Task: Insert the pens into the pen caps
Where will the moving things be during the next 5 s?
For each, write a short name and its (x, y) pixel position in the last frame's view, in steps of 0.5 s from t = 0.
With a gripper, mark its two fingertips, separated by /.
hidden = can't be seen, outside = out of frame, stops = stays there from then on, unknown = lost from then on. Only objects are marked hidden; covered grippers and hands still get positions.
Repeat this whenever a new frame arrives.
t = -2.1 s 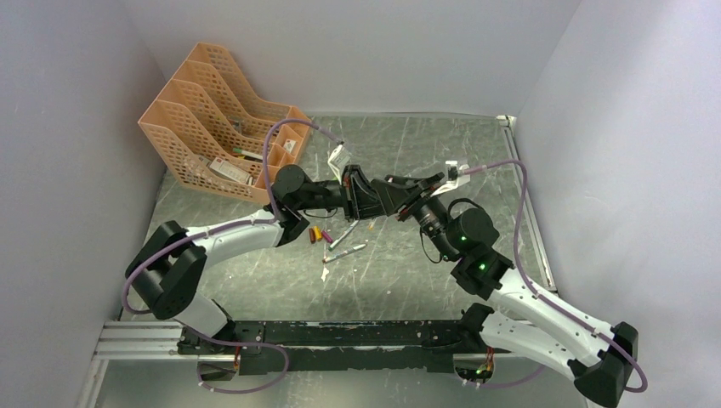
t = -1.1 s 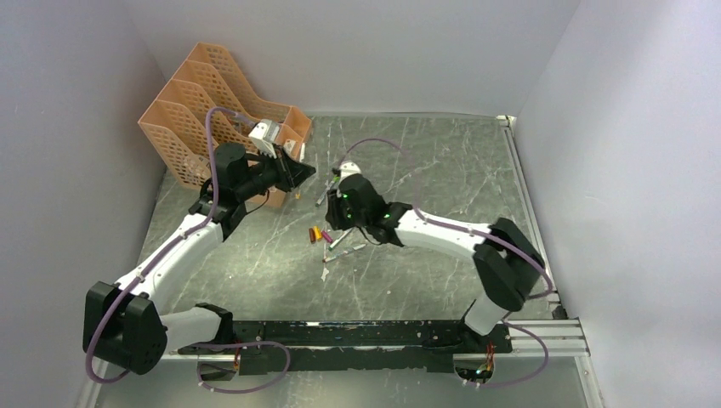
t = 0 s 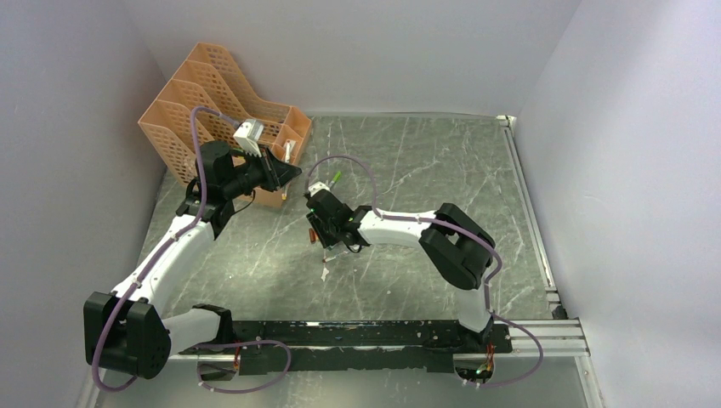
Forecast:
white pen with orange end: (286, 171) (287, 171) (290, 172) (313, 183) (347, 191) (362, 190) (364, 189) (365, 189) (368, 188) (367, 189) (362, 194)
magenta pen cap: hidden hidden hidden (359, 179) (382, 159) (373, 151) (370, 152) (370, 156) (373, 160) (376, 166) (374, 177)
robot's left gripper: (297, 169)/(298, 169) (299, 170)/(299, 170) (301, 172)/(301, 172) (323, 179)/(323, 179) (366, 191)/(366, 191) (380, 191)/(380, 191) (381, 192)/(381, 192) (382, 192)/(382, 192) (384, 186)/(384, 186) (382, 184)/(382, 185) (380, 195)/(380, 196)
robot's right gripper: (321, 238)/(329, 233) (323, 239)/(330, 235) (327, 235)/(329, 234) (352, 185)/(354, 184) (384, 155)/(386, 156) (373, 148)/(375, 148) (370, 149)/(372, 149) (370, 154)/(372, 154) (373, 160)/(374, 159) (373, 168)/(387, 161) (371, 164)/(380, 160)

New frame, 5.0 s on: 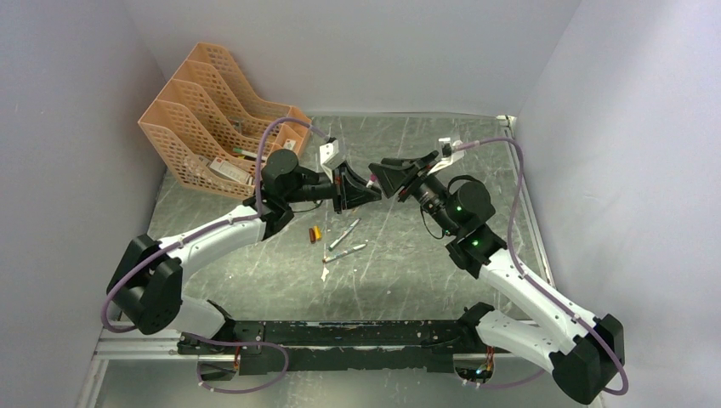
white pen with orange end: (362, 194) (365, 190) (370, 186) (371, 178) (356, 180) (343, 189) (341, 197) stops
magenta pen cap: (374, 177) (378, 174) (384, 170) (388, 159) (370, 164) hidden (355, 186) (355, 186) hidden hidden hidden
robot's left gripper: (381, 195)/(381, 195) (380, 194)/(380, 195) (388, 186)/(388, 187) (390, 187)/(390, 188) (366, 183)/(367, 183) (347, 186)/(347, 186) (336, 194)/(343, 198) (337, 172)/(348, 178) (356, 186)/(356, 186) (360, 199)/(360, 199) (352, 193)/(352, 193)
robot's right gripper: (372, 163)/(382, 159) (371, 164)/(373, 163) (380, 158)/(382, 157) (384, 161)/(387, 159) (397, 185)/(408, 184) (388, 197)/(399, 198) (384, 205)/(395, 207) (369, 215)/(382, 217) (371, 223)/(380, 224) (381, 227)/(389, 229) (380, 229)/(388, 231)

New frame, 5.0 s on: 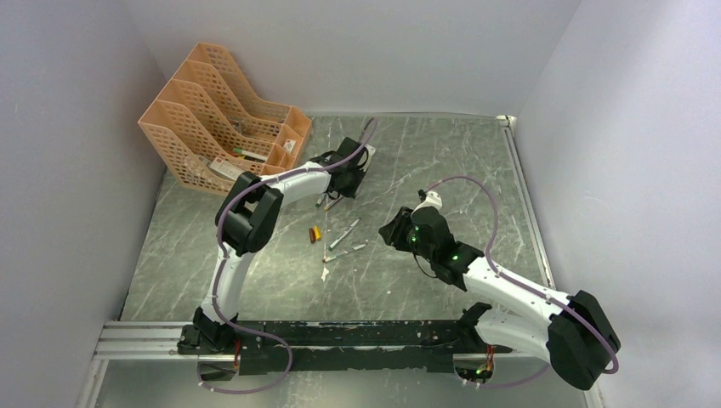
white pen with dark end: (345, 252) (345, 252) (345, 252) (345, 252) (345, 252) (346, 253) (357, 249) (380, 234) (384, 230) (383, 227) (355, 210)
robot's left gripper: (351, 192)/(351, 192) (341, 186)/(341, 186) (352, 180)/(359, 184) (349, 226)/(361, 243) (344, 245)/(354, 259) (348, 250)/(350, 252) (362, 251)/(362, 251) (388, 229)/(388, 229) (392, 226)/(392, 226) (395, 222)/(400, 227) (387, 221)/(388, 221)
robot's right gripper: (381, 229)/(388, 231) (381, 230)/(389, 232) (367, 233)/(384, 237) (414, 211)/(437, 221) (421, 214)/(443, 224) (420, 215)/(441, 225) (400, 218)/(418, 227) (393, 210)/(403, 216) (396, 209)/(397, 210) (393, 203)/(394, 204) (393, 198)/(401, 201)

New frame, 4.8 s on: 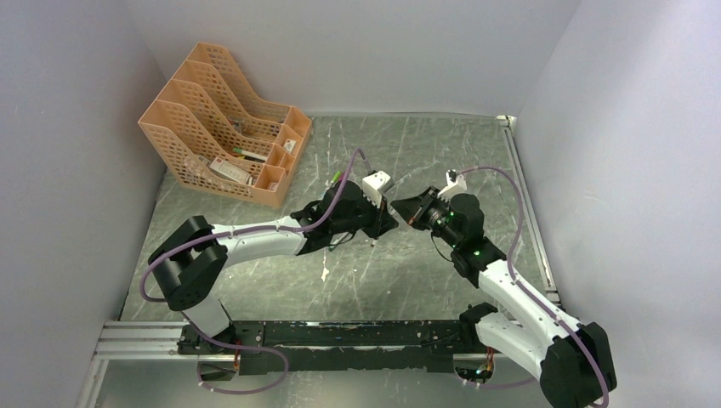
white pen with dark end: (382, 224) (325, 193) (289, 187) (274, 190) (276, 192) (278, 193) (278, 194) (278, 194) (278, 194) (280, 197) (287, 199)
robot's left gripper: (397, 223)/(397, 223) (341, 195)/(341, 195) (283, 173)/(283, 173) (280, 183)/(281, 183) (283, 186)/(283, 186) (284, 187)/(284, 187) (285, 188)/(285, 188) (285, 189)/(285, 188) (285, 189)/(285, 189) (285, 190)/(285, 190) (293, 192)/(294, 192)
robot's right gripper: (393, 203)/(394, 203) (387, 205)/(397, 209) (325, 225)/(326, 225) (296, 230)/(302, 228) (313, 235)/(314, 235) (321, 236)/(323, 236) (328, 230)/(330, 229) (323, 224)/(326, 224) (315, 222)/(325, 220) (311, 225)/(319, 223) (325, 227)/(326, 227)

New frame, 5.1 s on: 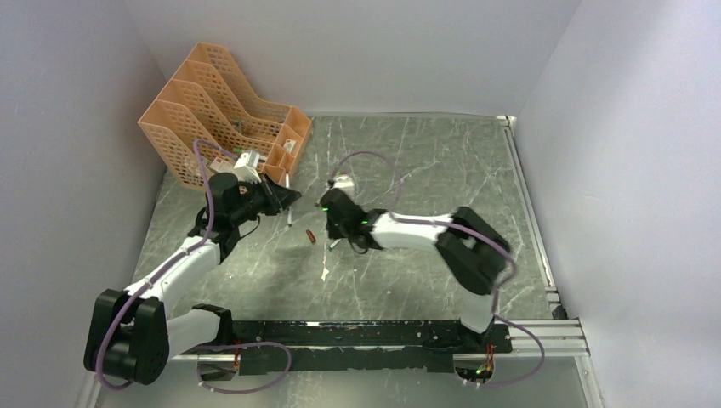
white pen with dark end: (288, 200) (325, 207) (332, 210) (334, 210) (333, 207) (333, 206) (335, 208) (336, 208) (336, 206) (339, 199) (339, 193)
robot's left gripper: (297, 193)/(297, 193) (331, 199)/(331, 199) (347, 206)/(347, 206) (350, 205)/(350, 205) (348, 203)/(348, 203) (348, 202)/(348, 202) (350, 204)/(350, 204) (350, 204)/(350, 204) (351, 203)/(351, 203) (353, 196)/(353, 196) (358, 183)/(358, 183)
robot's right gripper: (329, 226)/(331, 225) (345, 175)/(346, 175) (334, 160)/(335, 160) (334, 160)/(335, 160) (335, 164)/(335, 164) (334, 160)/(335, 160) (336, 158)/(337, 158) (336, 160)/(337, 159) (337, 165)/(337, 164) (339, 169)/(340, 169) (348, 178)/(359, 170)

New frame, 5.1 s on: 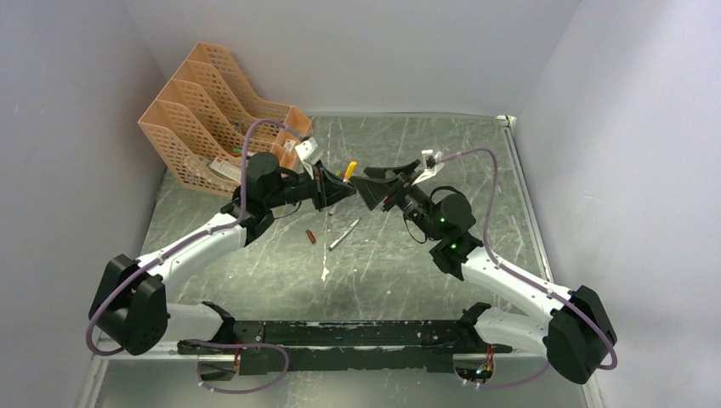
yellow pen cap: (350, 170) (353, 186) (353, 185) (355, 178) (356, 176) (356, 178) hidden hidden hidden (351, 189) (351, 189)
robot's left gripper: (355, 189)/(355, 189) (355, 199)/(355, 200) (355, 198)/(356, 199) (358, 193)/(359, 193) (360, 189)/(360, 190) (354, 196)/(354, 196) (348, 192)/(348, 192) (341, 197)/(343, 198) (339, 192)/(349, 198) (343, 233)/(351, 241) (343, 234)/(353, 243)
robot's right gripper: (352, 176)/(365, 168) (350, 169)/(359, 165) (352, 169)/(354, 169) (354, 165)/(355, 165) (356, 161)/(358, 160) (412, 174)/(413, 174) (410, 195)/(411, 195) (405, 199)/(407, 200) stops

